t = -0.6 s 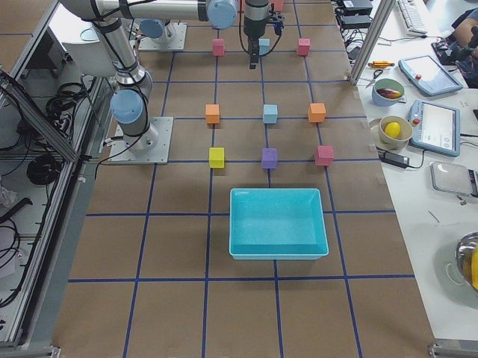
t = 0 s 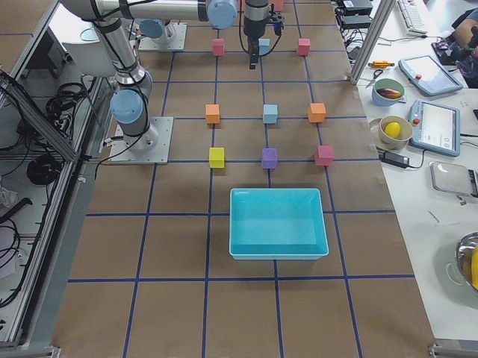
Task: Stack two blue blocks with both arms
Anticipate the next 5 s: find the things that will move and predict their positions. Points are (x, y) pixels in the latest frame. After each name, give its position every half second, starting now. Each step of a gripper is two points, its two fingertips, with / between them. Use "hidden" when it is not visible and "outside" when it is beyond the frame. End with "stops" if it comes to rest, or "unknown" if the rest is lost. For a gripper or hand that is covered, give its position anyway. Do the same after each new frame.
light blue block: (270, 113) (270, 113) (270, 113) (270, 113) (270, 113) (271, 113) (271, 110) (263, 89) (259, 82) (256, 80) (253, 77)
right gripper: (252, 69)/(252, 63) (260, 82)/(260, 75) (267, 96)/(267, 88) (270, 105)/(270, 98) (272, 114)/(271, 106) (272, 118)/(271, 111) (272, 115)/(272, 108) (263, 94)/(263, 87) (259, 87)/(259, 80) (256, 84)/(256, 78) (253, 81)/(253, 75)

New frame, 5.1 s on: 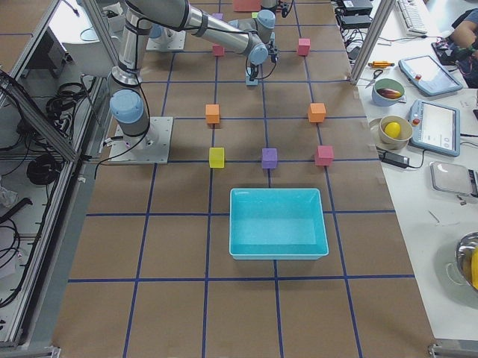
light blue block: (269, 40) hidden hidden hidden (253, 64) stops
right gripper: (252, 81)/(252, 75) (256, 80)/(256, 73) (261, 79)/(261, 72) (263, 77)/(263, 71) (264, 75)/(264, 69) (260, 73)/(260, 66) (256, 70)/(256, 64) (255, 67)/(255, 61) stops
left gripper: (269, 42)/(269, 37) (266, 45)/(266, 40) (262, 48)/(262, 43) (258, 53)/(258, 48) (254, 61)/(254, 56) (251, 67)/(251, 62) (251, 67)/(251, 61) (252, 61)/(252, 55) (253, 55)/(253, 48) (254, 49)/(254, 42) (255, 43)/(255, 37)

